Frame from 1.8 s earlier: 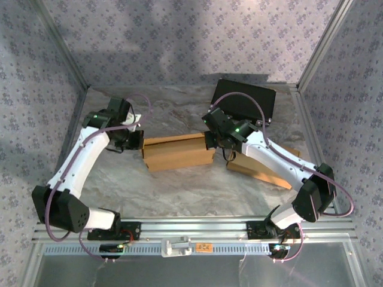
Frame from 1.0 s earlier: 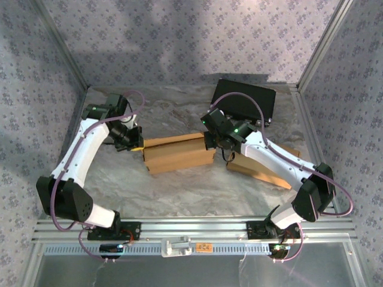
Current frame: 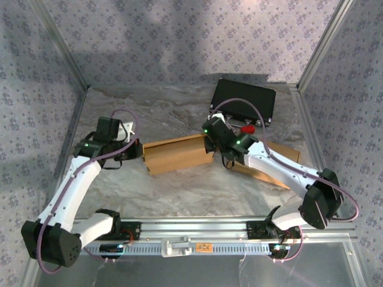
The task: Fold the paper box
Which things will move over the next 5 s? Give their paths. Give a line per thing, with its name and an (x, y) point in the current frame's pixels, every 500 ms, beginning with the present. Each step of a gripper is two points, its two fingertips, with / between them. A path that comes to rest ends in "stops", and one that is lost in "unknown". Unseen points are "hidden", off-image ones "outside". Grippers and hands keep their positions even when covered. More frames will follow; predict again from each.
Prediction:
brown cardboard box: (178, 154) (179, 155) (180, 156) (181, 156) (182, 156) (183, 161) (186, 161) stops
robot's left gripper: (143, 151)/(143, 151) (144, 153)/(144, 153) (144, 155)/(144, 155) (145, 153)/(145, 153) (145, 151)/(145, 151) (142, 157)/(152, 154) (149, 154)/(154, 152) (149, 154)/(153, 153) (149, 154)/(153, 153) (147, 158)/(157, 153) (141, 154)/(148, 145)
robot's right gripper: (213, 139)/(213, 138) (213, 138)/(213, 138) (210, 142)/(217, 141) (219, 129)/(229, 142) (214, 137)/(220, 154) (215, 144)/(221, 156) (218, 141)/(223, 153) (221, 136)/(225, 154) (218, 142)/(220, 156) (217, 142)/(220, 154) (217, 141)/(220, 153)

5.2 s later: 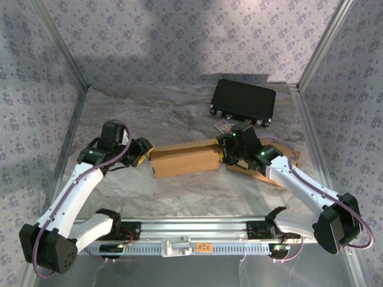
robot's left gripper: (145, 156)/(152, 148) (149, 160)/(153, 155) (150, 160)/(154, 156) (150, 160)/(154, 156) (149, 178)/(154, 176) (143, 179)/(151, 175) (103, 135)/(125, 124) (96, 153)/(118, 148) (101, 153)/(122, 149) (100, 142)/(120, 138) (108, 137)/(127, 134)
robot's right gripper: (217, 141)/(219, 153) (217, 143)/(221, 154) (218, 137)/(223, 148) (219, 147)/(224, 156) (221, 170)/(228, 176) (216, 164)/(226, 171) (273, 128)/(297, 140) (268, 148)/(292, 153) (263, 151)/(285, 154) (260, 142)/(282, 145) (259, 134)/(280, 137)

